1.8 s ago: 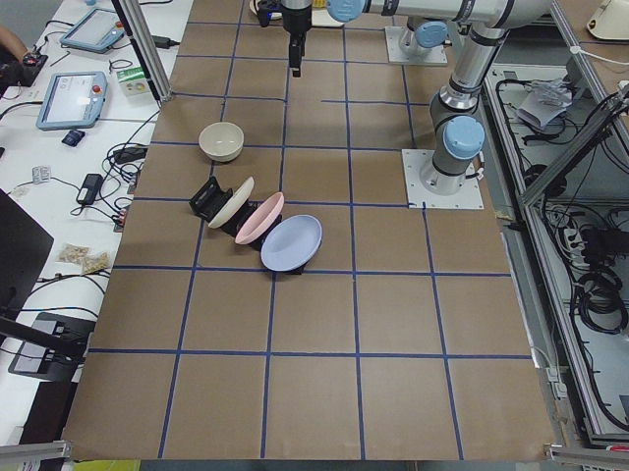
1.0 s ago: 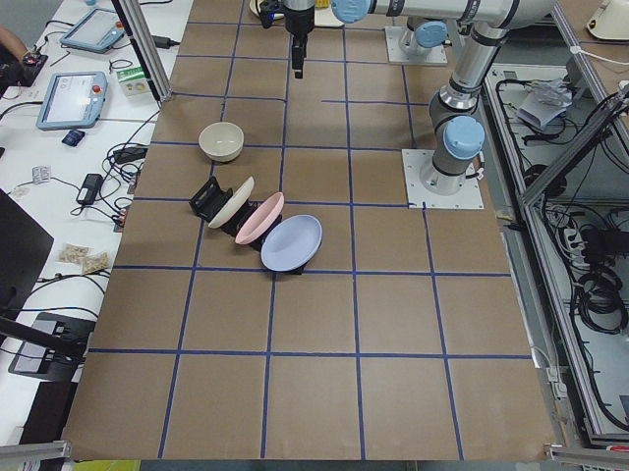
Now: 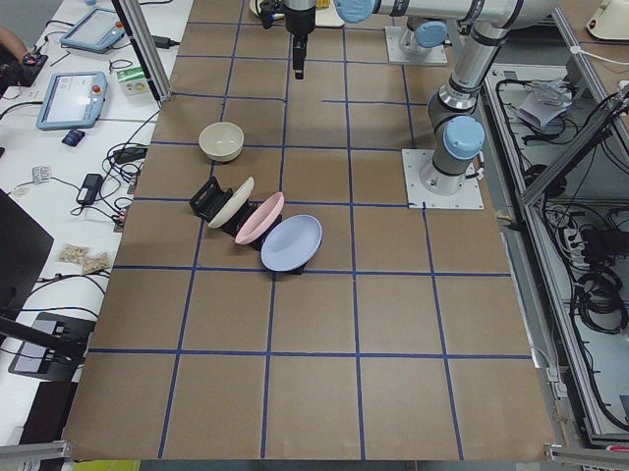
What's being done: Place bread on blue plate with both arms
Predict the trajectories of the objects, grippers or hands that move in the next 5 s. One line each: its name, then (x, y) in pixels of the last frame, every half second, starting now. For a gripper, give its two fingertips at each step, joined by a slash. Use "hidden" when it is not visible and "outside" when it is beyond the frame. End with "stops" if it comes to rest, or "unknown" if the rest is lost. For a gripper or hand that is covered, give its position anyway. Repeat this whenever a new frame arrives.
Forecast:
robot's left gripper: (299, 80)/(302, 61) (299, 80)/(301, 61) (299, 80)/(302, 60) (299, 88)/(300, 67) (296, 122)/(293, 99) (303, 183)/(298, 155) (305, 232)/(299, 202) (301, 261)/(293, 230) (300, 274)/(292, 243) (299, 278)/(291, 249) (300, 276)/(294, 256)

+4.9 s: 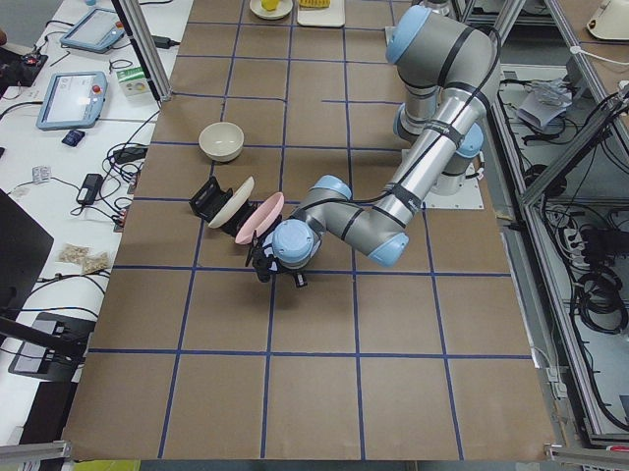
blue plate: (291, 242) (295, 241) (299, 240) (305, 236) (320, 224) (333, 210) (303, 156) (274, 101) (265, 79) (273, 81) (279, 84)
robot's left gripper: (300, 277)/(293, 255) (300, 269)/(299, 267) (303, 269)/(303, 269) (306, 265)/(306, 265) (327, 253)/(327, 253) (336, 222)/(336, 222) (297, 155)/(297, 155) (268, 105)/(268, 105) (269, 98)/(269, 98) (278, 100)/(278, 100) (282, 102)/(282, 102)
robot's right gripper: outside outside outside outside outside outside outside outside outside outside (311, 0)/outside

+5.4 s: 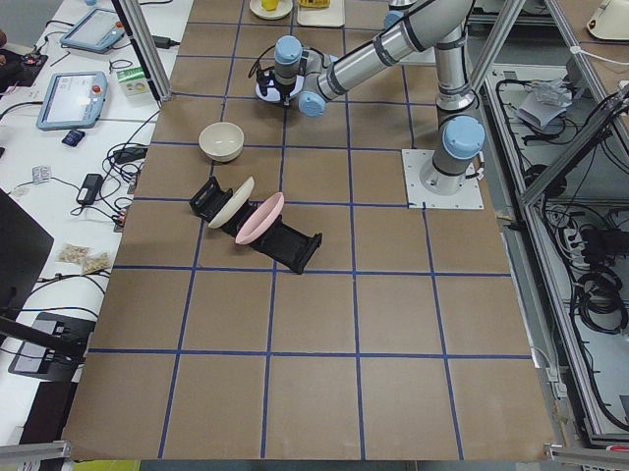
yellow ridged bread: (313, 2) (313, 2) hidden hidden hidden hidden (274, 34) (278, 64) (282, 75) (285, 81) (287, 84)
robot's left gripper: (284, 104)/(284, 104) (287, 106)/(287, 106) (290, 108)/(289, 106) (282, 110)/(278, 93) (261, 108)/(258, 86) (274, 102)/(273, 82) (296, 89)/(295, 68) (305, 87)/(305, 67) (307, 83)/(308, 64) (307, 84)/(308, 64) (308, 89)/(310, 69)
robot's right gripper: (311, 4)/outside (310, 5)/outside (310, 1)/outside outside outside (283, 15)/(283, 13) (273, 48)/(273, 47) (277, 74)/(277, 72) (281, 82)/(281, 79) (284, 87)/(285, 75) (275, 63)/(277, 48)

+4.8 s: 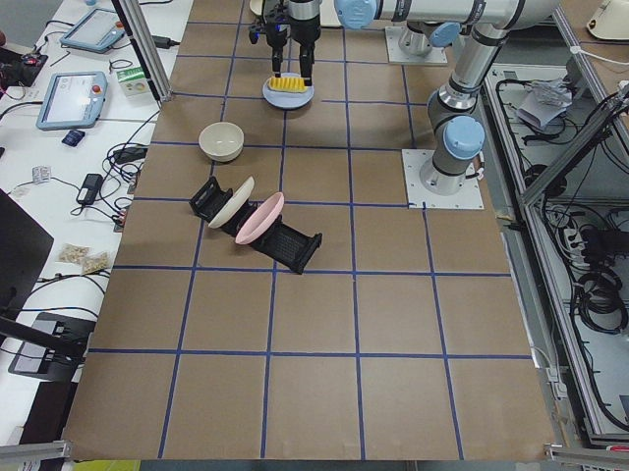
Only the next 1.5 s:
robot's right gripper: (279, 80)/(281, 65) (281, 30)/(282, 16) (303, 1)/outside outside

